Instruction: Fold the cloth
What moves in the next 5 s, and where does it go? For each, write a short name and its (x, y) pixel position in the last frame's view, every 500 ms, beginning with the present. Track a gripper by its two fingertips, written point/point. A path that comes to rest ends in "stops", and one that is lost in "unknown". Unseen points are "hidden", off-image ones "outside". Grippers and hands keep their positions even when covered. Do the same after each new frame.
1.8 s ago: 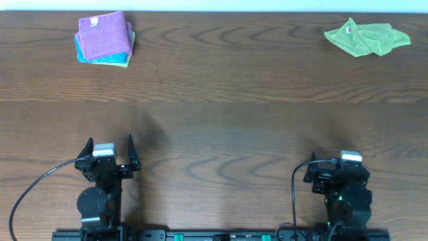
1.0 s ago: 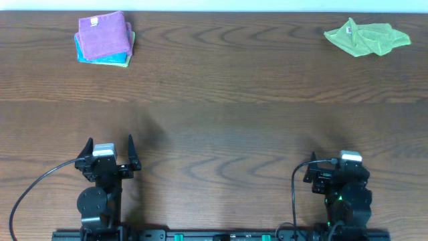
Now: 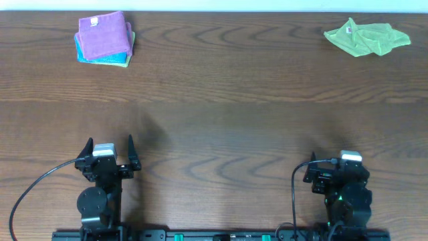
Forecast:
robot's right gripper: (313, 154)/(350, 158) (316, 123)/(355, 124) (338, 58)/(374, 67) (360, 18)/(392, 30) (358, 32)/(389, 42) (361, 26)/(391, 34) (358, 32)/(383, 39) (357, 33)/(380, 41) (357, 38)/(373, 44) (362, 46)/(363, 46) (380, 23)/(380, 23)

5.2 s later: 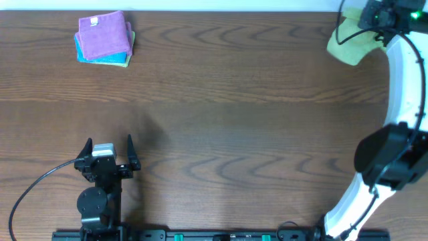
green cloth: (358, 35) (304, 35) (308, 55) (307, 46) (293, 46) (273, 27) (256, 66) (253, 118) stops
robot's right gripper: (374, 14)/(374, 14) (333, 16)/(333, 16) (331, 46)/(331, 46) (333, 2)/(333, 2) (310, 5)/(310, 5) outside outside (271, 21)/outside (250, 85)/(281, 71) (254, 128)/(285, 108) (242, 145)/(268, 137)

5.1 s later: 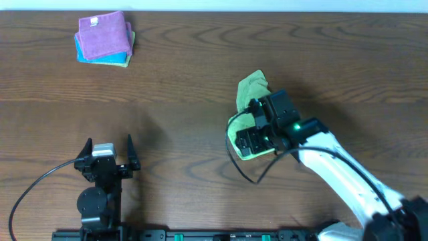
green cloth: (253, 119) (253, 119) (254, 119) (254, 119) (254, 119) (254, 119) (254, 115) (252, 108) (229, 86) (222, 92) (230, 99)
robot's right gripper: (234, 142)/(259, 134) (220, 137)/(244, 132) (223, 99)/(251, 93) (253, 122)/(279, 115) (251, 139)/(274, 132) (247, 143)/(266, 127) (251, 125)/(268, 110) (261, 102)/(261, 102) (221, 52)/(221, 52) (259, 98)/(274, 73) (246, 150)/(265, 122)

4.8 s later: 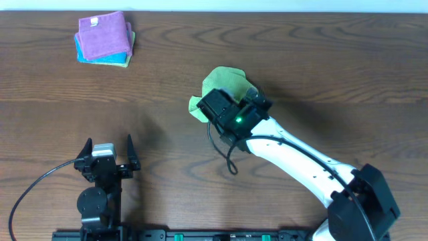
green cloth: (229, 98) (232, 100) (233, 100) (235, 100) (235, 100) (235, 100) (235, 100) (235, 100) (234, 100) (233, 102) (221, 114)
robot's right gripper: (241, 126)/(261, 100) (230, 144)/(250, 117) (229, 142)/(243, 116) (240, 131)/(250, 107) (245, 115)/(250, 105) (241, 124)/(250, 105) (243, 117)/(253, 103) (240, 120)/(249, 107) (241, 119)/(249, 109) (246, 117)/(246, 117) (210, 142)/(210, 142)

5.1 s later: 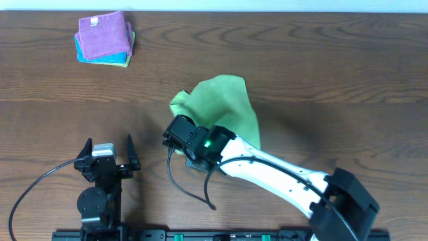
green cloth: (216, 118) (211, 135) stops
robot's left gripper: (92, 139)/(129, 136) (92, 139)/(129, 136) (92, 139)/(129, 136) (93, 139)/(129, 136) (92, 139)/(129, 136) (104, 138)/(136, 135) (101, 137)/(132, 132) (118, 125)/(144, 121) (163, 111)/(191, 112) (165, 111)/(195, 115) (163, 110)/(189, 114)
robot's right gripper: (202, 150)/(202, 150) (197, 182)/(212, 151) (216, 149)/(239, 127) (232, 121)/(263, 101) (229, 121)/(258, 99) (228, 123)/(256, 99) (228, 123)/(256, 99) (226, 114)/(254, 91) (267, 113)/(295, 103) (294, 132)/(333, 122) (289, 144)/(325, 137)

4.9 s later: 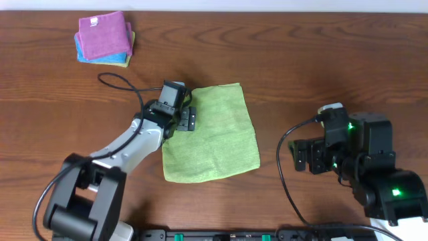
green cloth: (211, 135) (211, 135) (211, 135) (210, 131) (200, 125) (196, 124) (193, 123) stops
robot's left gripper: (164, 111)/(190, 114) (163, 104)/(184, 107) (165, 105)/(177, 107) (174, 103)/(175, 103) (151, 91)/(151, 91) (143, 97)/(160, 98) (152, 108)/(157, 107) (169, 105)/(170, 105) stops
robot's right gripper: (289, 144)/(326, 137) (288, 146)/(323, 139) (288, 146)/(322, 140) (289, 146)/(320, 140) (279, 135)/(303, 132) (265, 141)/(290, 134) (261, 119)/(264, 118) (236, 101)/(236, 101) (224, 107)/(224, 107) (228, 114)/(228, 114) (230, 115)/(230, 115)

